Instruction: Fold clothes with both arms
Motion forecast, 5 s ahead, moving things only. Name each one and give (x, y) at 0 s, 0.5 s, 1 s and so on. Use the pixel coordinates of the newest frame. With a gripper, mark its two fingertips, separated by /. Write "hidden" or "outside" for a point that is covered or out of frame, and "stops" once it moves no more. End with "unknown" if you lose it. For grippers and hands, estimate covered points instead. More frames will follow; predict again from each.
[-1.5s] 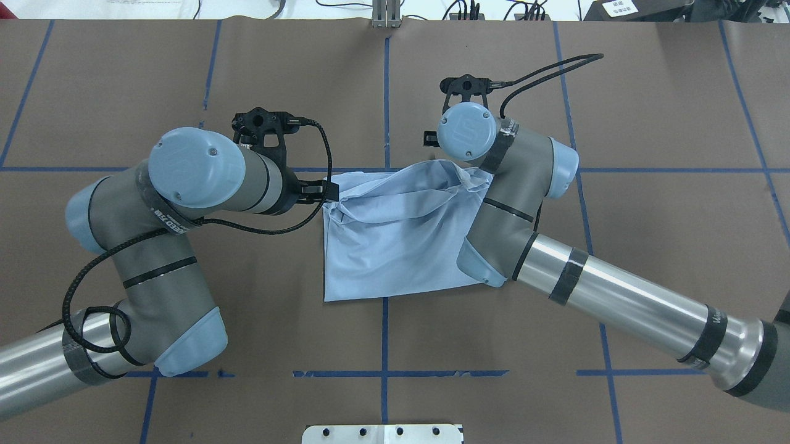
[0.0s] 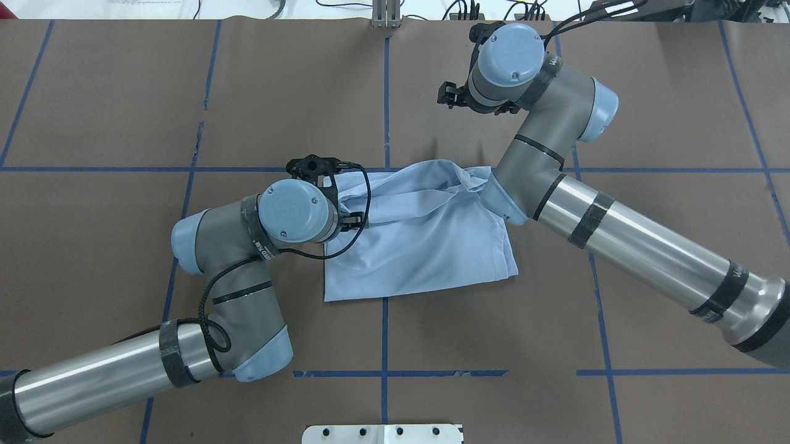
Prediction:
light blue garment: (415, 232) (408, 224) (402, 216) (397, 210) (397, 210) (397, 210) (397, 210) (397, 210) (405, 205) (412, 201) (416, 197)
robot's left gripper: (310, 226)/(353, 224) (310, 179)/(352, 176) (281, 120)/(323, 121) (280, 118)/(323, 119) (260, 129)/(304, 132) (257, 127)/(302, 129) (255, 123)/(300, 125) (255, 123)/(300, 126) (255, 124)/(300, 127) stops
robot's right gripper: (453, 105)/(495, 111) (454, 106)/(496, 111) (449, 103)/(492, 109) (444, 114)/(487, 120) (434, 140)/(477, 145) (425, 147)/(464, 152) (432, 161)/(456, 163) (442, 163)/(454, 164) (452, 154)/(453, 154) (467, 143)/(468, 143) (481, 111)/(511, 113)

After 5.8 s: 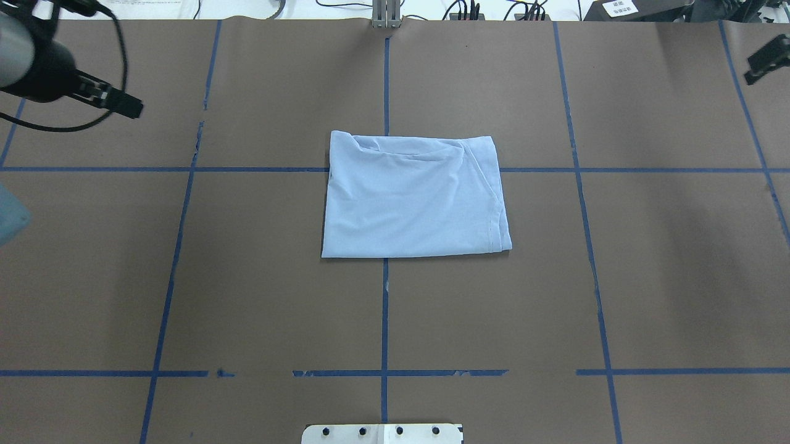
robot's left gripper: (78, 86)/(132, 110) outside outside outside outside outside stops
robot's right gripper: (752, 82)/outside outside outside outside stops

